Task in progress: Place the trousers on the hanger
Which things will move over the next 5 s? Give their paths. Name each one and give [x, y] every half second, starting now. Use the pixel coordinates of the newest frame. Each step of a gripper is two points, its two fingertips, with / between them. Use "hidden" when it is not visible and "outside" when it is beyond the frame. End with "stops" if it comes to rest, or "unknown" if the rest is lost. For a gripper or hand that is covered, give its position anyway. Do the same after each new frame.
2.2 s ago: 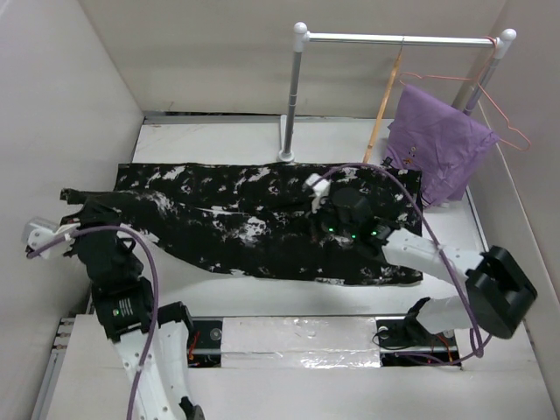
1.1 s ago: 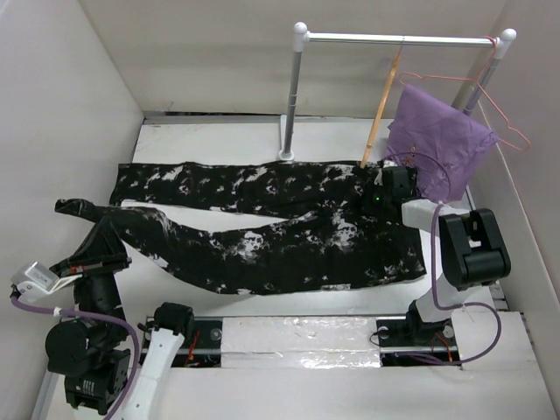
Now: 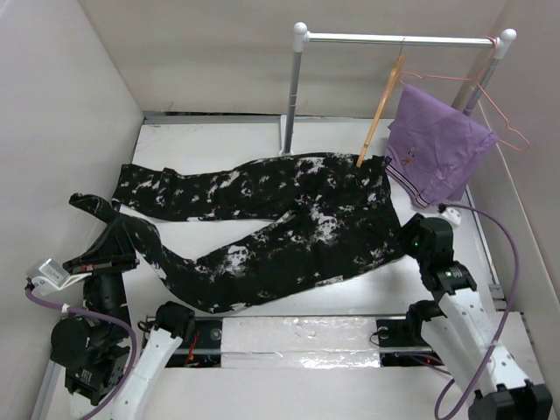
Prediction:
black and white patterned trousers: [267, 229] [268, 229] [277, 232] [303, 239] [310, 230] [297, 217] [292, 208] [292, 206] [288, 206] [295, 201] [300, 195]
robot's left gripper: [117, 216]/[120, 214] [116, 216]/[119, 214] [115, 216]/[118, 215] [106, 213]/[109, 211] [162, 180]/[165, 177] [104, 207]/[106, 204] [98, 180]/[100, 178] [102, 179]/[104, 177] [91, 198]/[93, 196] [105, 178]/[107, 177] [119, 162]/[121, 160]
robot's right gripper: [395, 230]/[405, 236] [401, 249]/[410, 257] [428, 228]/[428, 228] [467, 234]/[467, 234] [447, 210]/[447, 210] [438, 195]/[438, 195] [439, 190]/[439, 190] [445, 182]/[445, 182] [437, 180]/[437, 180] [437, 177]/[437, 177] [433, 170]/[433, 170]

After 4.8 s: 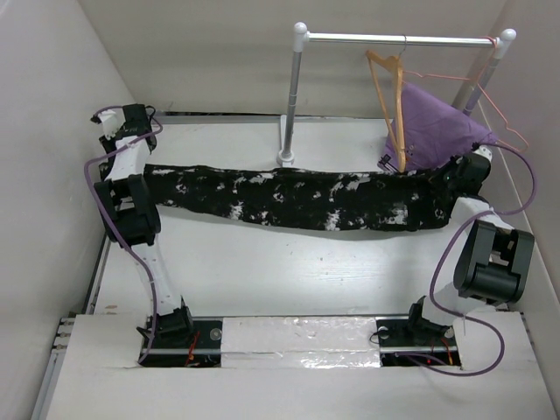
black and white patterned trousers: [299, 197] [302, 193] [302, 193] [297, 193] [297, 193] [296, 193] [294, 209] [285, 221] [282, 225] stops
robot's left gripper: [110, 168]/[112, 166] [126, 162]/[136, 157] [132, 175]/[154, 161] [155, 212]/[170, 197] [162, 221]/[178, 204] [169, 206]/[171, 204] [158, 217]/[160, 215] [145, 233]/[160, 213] [189, 188]/[190, 187] [254, 206]/[257, 205] [261, 229]/[265, 229]
robot's right gripper: [435, 173]/[435, 173] [430, 164]/[431, 164] [413, 149]/[436, 160] [403, 192]/[407, 193] [414, 208]/[429, 220] [412, 213]/[412, 213] [421, 216]/[422, 217] [416, 226]/[436, 240] [415, 231]/[433, 248] [426, 240]/[443, 262] [427, 237]/[427, 237]

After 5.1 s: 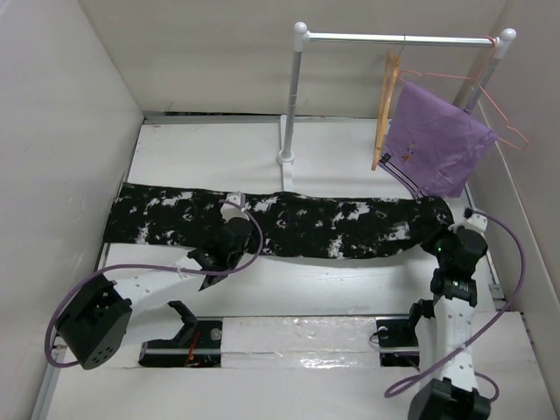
black and white patterned trousers: [282, 225] [238, 233] [231, 219] [276, 208] [283, 213] [275, 214] [240, 232] [231, 241] [229, 242] [233, 244] [235, 244]
robot's left gripper: [261, 230]/[266, 229] [257, 233]/[262, 232] [248, 247]/[252, 246] [319, 238]/[322, 238] [320, 252]/[323, 252] [255, 206]/[265, 203] [170, 207]/[178, 201] [197, 214]/[209, 207] [222, 225]/[239, 217] [200, 218]/[213, 207] [169, 241]/[182, 222]
robot's right gripper: [421, 226]/[421, 227] [325, 226]/[326, 226] [312, 178]/[314, 177] [337, 156]/[339, 155] [323, 150]/[324, 150] [268, 149]/[270, 148] [166, 231]/[177, 218] [228, 232]/[233, 228] [292, 268]/[307, 256] [311, 267]/[311, 267] [307, 253]/[307, 253]

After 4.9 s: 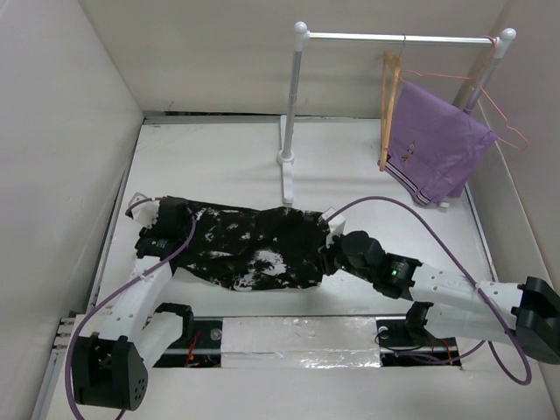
robot's left gripper: [172, 232]/[185, 214] [173, 249]/[183, 233] [193, 223]/[202, 212] [204, 210]/[225, 197] [202, 216]/[217, 207] [204, 211]/[206, 209] [192, 209]/[193, 206] [218, 190]/[226, 184] [272, 200]/[275, 200] [268, 203]/[283, 205] [270, 203]/[282, 205]
robot's right gripper: [306, 255]/[309, 253] [309, 250]/[310, 249] [321, 248]/[321, 248] [304, 263]/[319, 253] [307, 268]/[321, 261] [316, 265]/[316, 265] [322, 255]/[322, 255] [321, 246]/[323, 245] [331, 177]/[346, 170] [373, 118]/[404, 119] [380, 126]/[381, 126]

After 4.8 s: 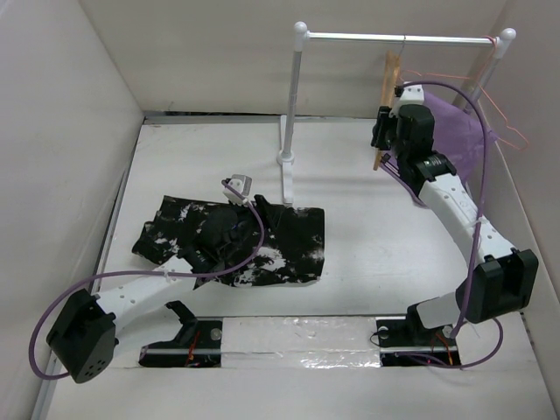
black and white patterned trousers: [234, 241] [234, 241] [234, 241] [234, 241] [234, 241] [234, 241] [234, 241] [234, 241] [234, 241] [234, 241] [252, 237]
wooden hanger: [386, 105] [379, 96] [373, 120] [363, 133] [351, 180] [348, 199] [345, 206] [334, 221] [324, 231] [319, 232] [307, 231]
robot's left gripper: [269, 203]/[282, 205] [270, 204]/[283, 206] [271, 206]/[286, 209] [282, 196]/[298, 200] [321, 177]/[342, 182] [337, 182]/[359, 184] [352, 186]/[355, 186] [323, 215]/[327, 215] [310, 227]/[314, 226] [307, 228]/[311, 227] [297, 221]/[301, 221]
robot's right gripper: [375, 127]/[384, 127] [381, 122]/[383, 122] [384, 136]/[386, 136] [375, 148]/[377, 148] [358, 205]/[360, 205] [353, 222]/[355, 222] [345, 233]/[355, 231] [352, 233]/[352, 233] [322, 242]/[331, 239] [315, 240]/[318, 240] [334, 219]/[334, 219]

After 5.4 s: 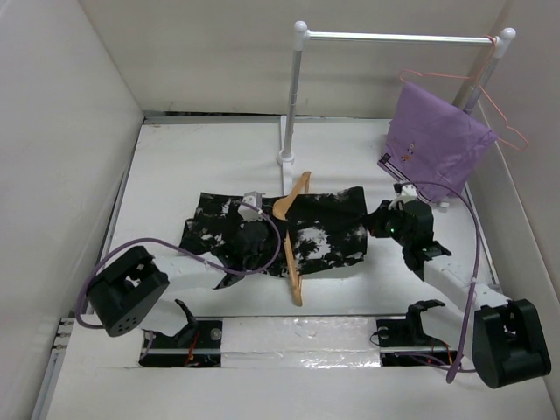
black and white patterned trousers: [277, 233] [287, 232] [289, 233] [289, 234] [293, 232] [295, 228] [296, 223] [302, 208] [330, 160] [347, 143] [347, 138]
wooden hanger: [292, 231] [285, 232] [284, 234] [288, 235] [293, 232] [295, 221] [300, 205] [313, 182] [336, 131] [350, 110] [357, 104]
robot's left gripper: [283, 221]/[286, 221] [273, 224]/[277, 223] [281, 228]/[285, 227] [281, 226]/[285, 226] [289, 219]/[294, 219] [288, 211]/[293, 211] [289, 169]/[312, 170] [251, 165]/[273, 163] [232, 196]/[254, 194] [228, 202]/[250, 199] [229, 201]/[251, 199]
robot's right gripper: [363, 216]/[363, 216] [375, 215]/[375, 215] [365, 215]/[386, 217] [312, 237]/[312, 237] [278, 249]/[288, 243] [278, 242]/[281, 240] [284, 222]/[287, 222] [303, 185]/[304, 186] [329, 121]/[329, 122] [342, 103]/[342, 105] [359, 92]/[359, 95]

